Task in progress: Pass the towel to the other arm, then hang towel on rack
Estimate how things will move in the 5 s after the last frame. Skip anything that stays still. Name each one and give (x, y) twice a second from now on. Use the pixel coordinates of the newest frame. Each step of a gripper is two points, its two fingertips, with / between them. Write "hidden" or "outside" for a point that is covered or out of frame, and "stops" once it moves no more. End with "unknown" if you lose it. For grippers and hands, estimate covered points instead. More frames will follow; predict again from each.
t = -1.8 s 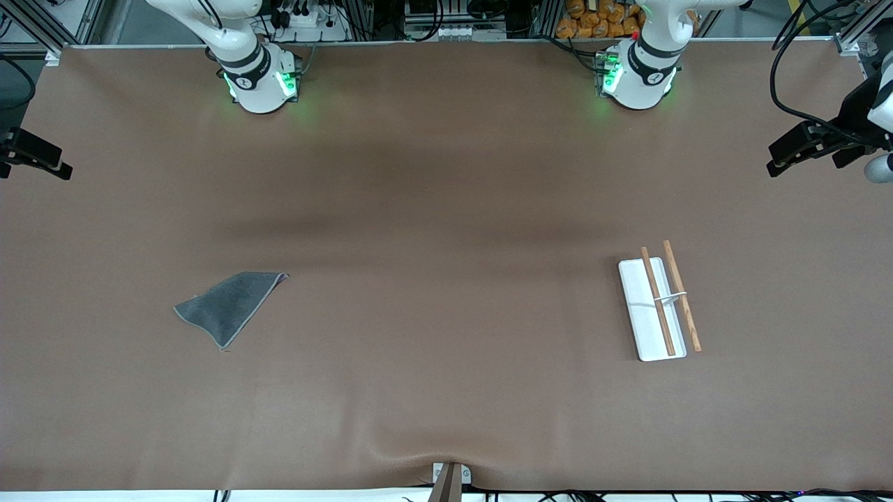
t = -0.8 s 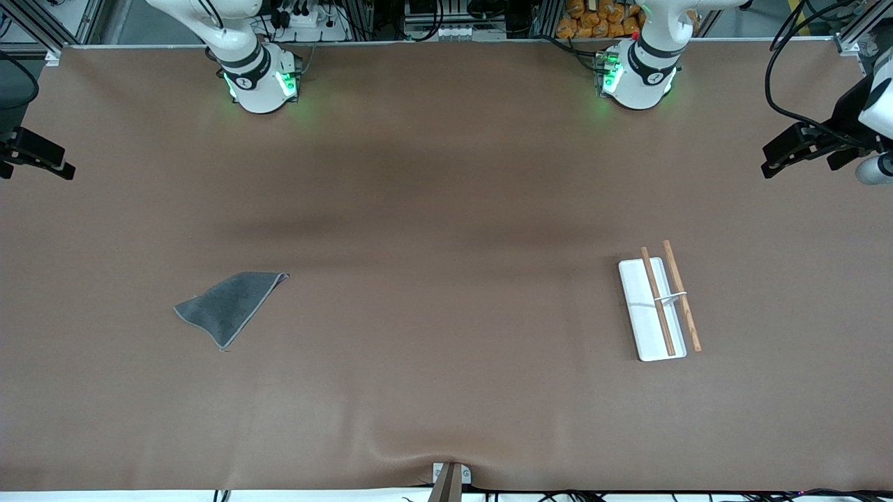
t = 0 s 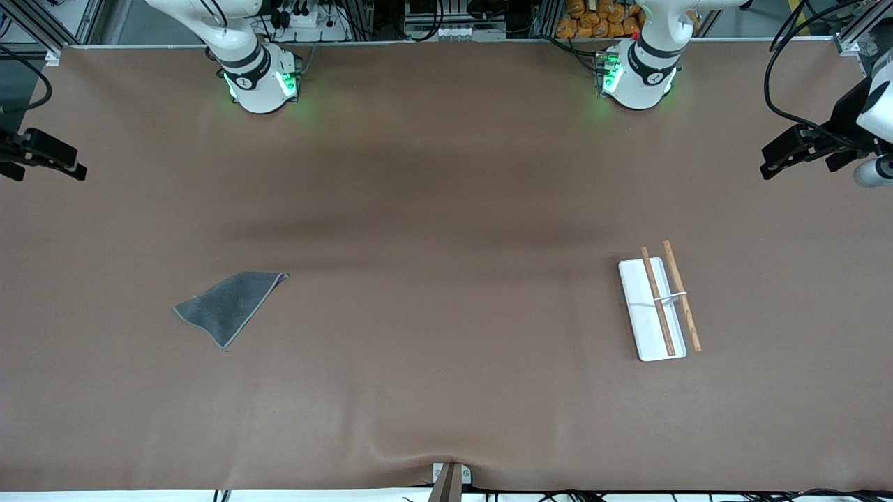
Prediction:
gray towel: (230, 304) (230, 304) (230, 304) (230, 304) (230, 304) (230, 304) (230, 304) (228, 304) (230, 303) (211, 300) (252, 288)
robot's left gripper: (766, 175)/(826, 167) (765, 175)/(825, 167) (765, 176)/(824, 168) (762, 180)/(822, 172) (744, 189)/(804, 184) (741, 193)/(801, 188) stops
robot's right gripper: (26, 176)/(83, 175) (65, 234)/(115, 234) (108, 279)/(152, 279) (125, 277)/(163, 281) (155, 271)/(185, 284) (171, 280)/(199, 293) (183, 288)/(210, 300) (196, 291)/(212, 298) (206, 295)/(207, 295) (201, 295)/(202, 296) (204, 287)/(206, 287)

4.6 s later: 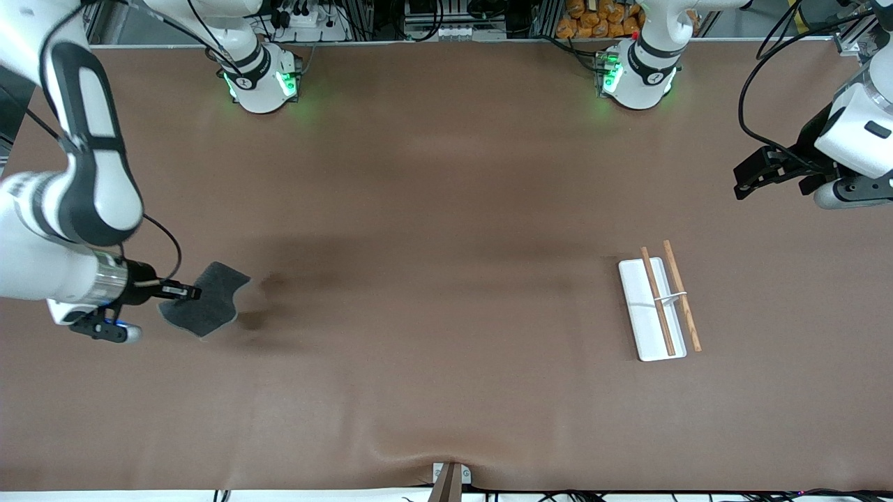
gray towel: (205, 300) (264, 285) (323, 269) (376, 259) (424, 253) (461, 247) stops
robot's left gripper: (740, 195)/(799, 190) (741, 196)/(800, 191) (734, 198)/(792, 192) (667, 225)/(718, 210) (602, 247)/(646, 226) (541, 266)/(573, 238) (513, 256)/(537, 222) (500, 253)/(518, 215) (490, 258)/(504, 218) (488, 255)/(500, 221) (483, 244)/(491, 224)
robot's right gripper: (196, 293)/(197, 293) (217, 285)/(218, 285) (308, 261)/(309, 261) (376, 243)/(378, 243) (418, 241)/(419, 241) (457, 235)/(459, 236) stops

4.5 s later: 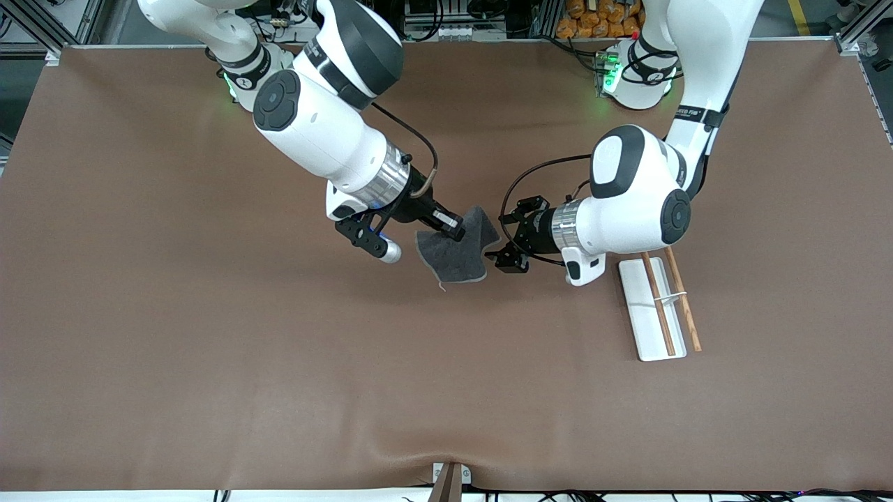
gray towel: (459, 248) (461, 250) (464, 251) (466, 252) (516, 261) (567, 270) (598, 275) (612, 279) (641, 284) (659, 284) (664, 283)
robot's left gripper: (489, 255)/(501, 221) (483, 245)/(491, 223) (486, 237)/(486, 236) (511, 254)/(512, 253) (555, 256)/(556, 256) (595, 258)/(596, 257) (607, 261)/(608, 261) (649, 272)/(649, 271) (682, 277)/(683, 277) (705, 278)/(706, 278) (726, 279)/(727, 279)
robot's right gripper: (459, 235)/(461, 236) (459, 235)/(460, 236) (459, 235)/(460, 236) (459, 235)/(461, 236) (445, 225)/(475, 239) (411, 229)/(449, 245) (355, 241)/(397, 253) (312, 250)/(355, 259) (230, 267)/(273, 271) (134, 253)/(182, 249) (32, 188)/(88, 183)

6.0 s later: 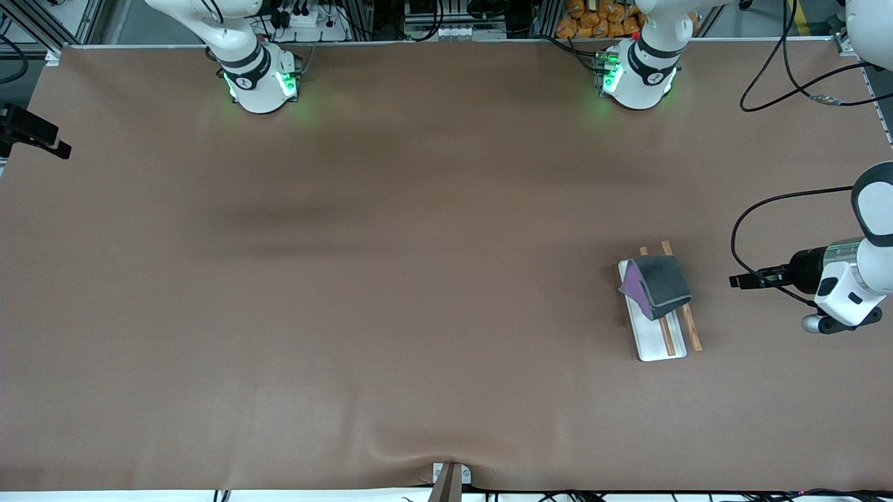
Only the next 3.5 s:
robot's left gripper: (734, 282)/(756, 277) (738, 270)/(776, 261) (742, 242)/(785, 236) (755, 219)/(807, 214) (781, 186)/(839, 179) (771, 185)/(832, 179) (764, 179)/(825, 173) (783, 179)/(843, 171)

